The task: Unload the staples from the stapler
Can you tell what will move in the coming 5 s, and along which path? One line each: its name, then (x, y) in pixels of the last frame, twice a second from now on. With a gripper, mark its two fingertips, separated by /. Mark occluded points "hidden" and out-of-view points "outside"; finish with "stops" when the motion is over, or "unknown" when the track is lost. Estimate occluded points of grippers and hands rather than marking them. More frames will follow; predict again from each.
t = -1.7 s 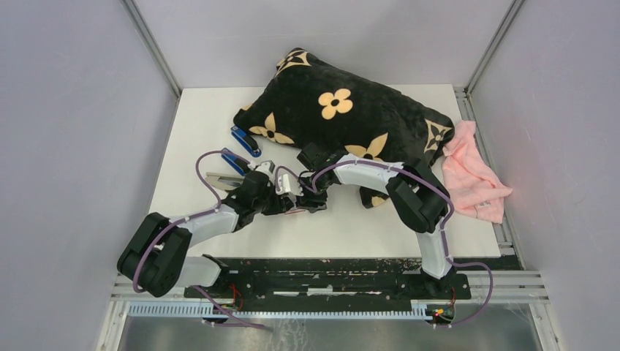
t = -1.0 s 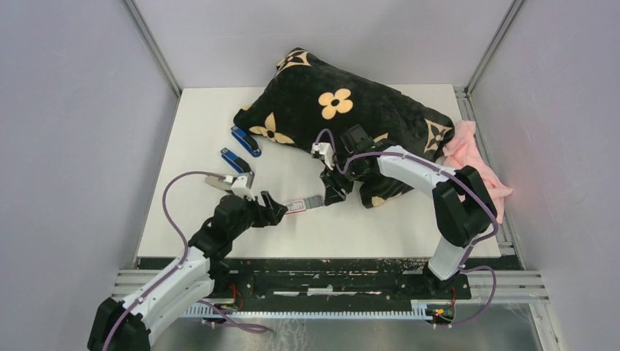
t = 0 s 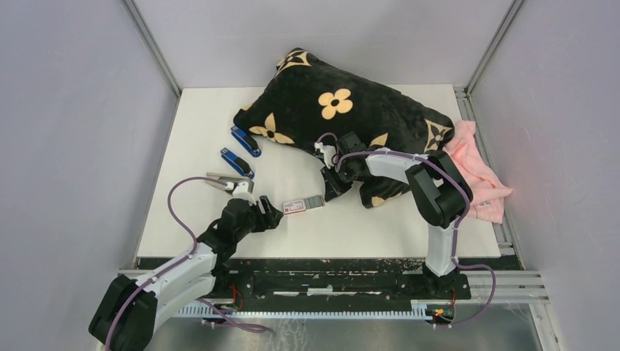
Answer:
robot's left gripper: (265, 215)/(281, 213) (268, 212)/(284, 210) (272, 210)/(286, 208) (278, 208)/(290, 207) (281, 208)/(292, 207) (283, 208)/(294, 207) (285, 207)/(295, 206) (288, 206)/(298, 205) (292, 206)/(302, 205) (294, 205)/(304, 204) (286, 210)/(299, 209)

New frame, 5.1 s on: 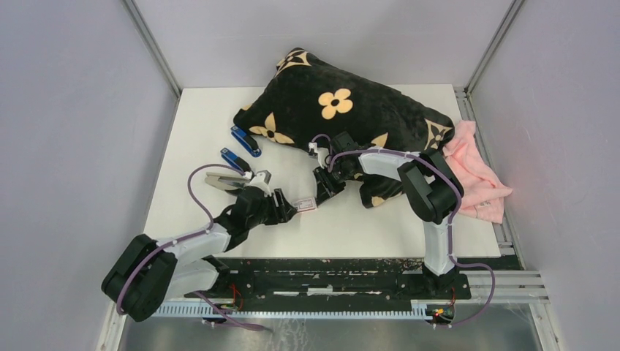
robot's left gripper: (283, 211)/(296, 210) (276, 211)/(290, 210) (274, 214)/(286, 212) (281, 211)/(286, 210) (290, 208)/(292, 207) (292, 206)/(294, 206) (279, 209)/(286, 209) (265, 179)/(286, 182) (255, 144)/(278, 153) stops
robot's right gripper: (317, 203)/(320, 201) (319, 203)/(323, 200) (321, 201)/(323, 200) (322, 201)/(323, 200) (316, 204)/(317, 204) (317, 204)/(318, 204) (323, 194)/(325, 191) (368, 166)/(381, 138) (402, 140)/(433, 116) (414, 133)/(450, 115) (414, 136)/(449, 118)

